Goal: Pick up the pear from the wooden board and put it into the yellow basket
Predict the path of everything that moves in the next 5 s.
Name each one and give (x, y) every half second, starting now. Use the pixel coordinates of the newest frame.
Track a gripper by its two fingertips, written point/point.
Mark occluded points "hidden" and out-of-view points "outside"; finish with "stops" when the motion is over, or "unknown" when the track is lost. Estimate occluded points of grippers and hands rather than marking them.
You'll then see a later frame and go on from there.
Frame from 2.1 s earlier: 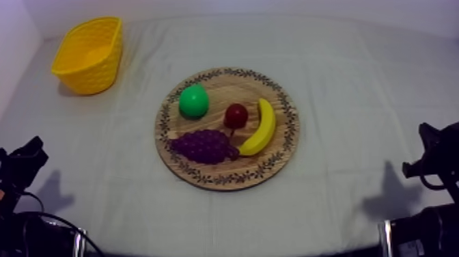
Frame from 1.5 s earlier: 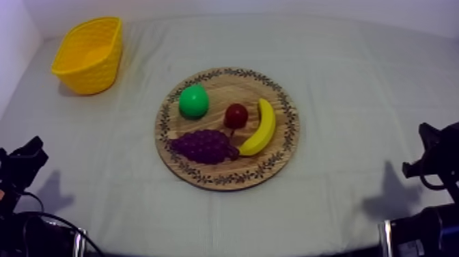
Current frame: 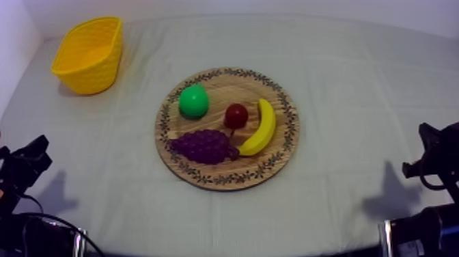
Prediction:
robot's left gripper: (45, 142)/(45, 142) (56, 137)/(57, 137) (74, 114)/(74, 114) (109, 86)/(109, 86) (156, 72)/(156, 72) (161, 65)/(165, 65) (152, 73)/(181, 74) (150, 83)/(195, 85) (168, 99)/(211, 104) (175, 107)/(211, 111) (178, 106)/(206, 110)

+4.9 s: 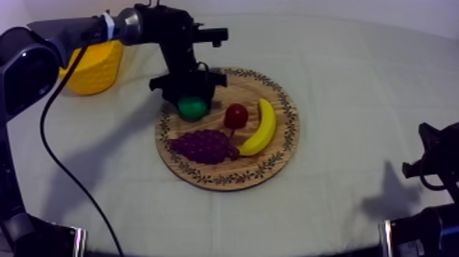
green pear: (192, 104) (185, 73) (164, 31) (112, 17) (53, 11) (64, 29) (79, 50) (88, 56) (94, 59) (99, 61) (101, 62)
robot's left gripper: (180, 108)/(207, 113) (172, 81)/(203, 85) (155, 35)/(189, 37) (101, 28)/(130, 26) (47, 22)/(71, 15) (58, 38)/(81, 33) (74, 60)/(96, 55) (77, 61)/(101, 57) (70, 64)/(104, 57) (66, 63)/(100, 55) (55, 50)/(92, 41)

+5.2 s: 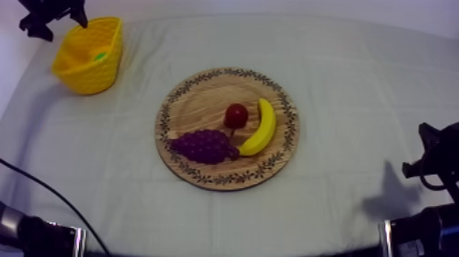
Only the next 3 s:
robot's left gripper: (50, 42)/(87, 33) (42, 41)/(67, 35) (38, 51)/(45, 49) (31, 64)/(32, 64) (26, 92)/(26, 92) (29, 128)/(30, 128) (38, 138)/(38, 138)

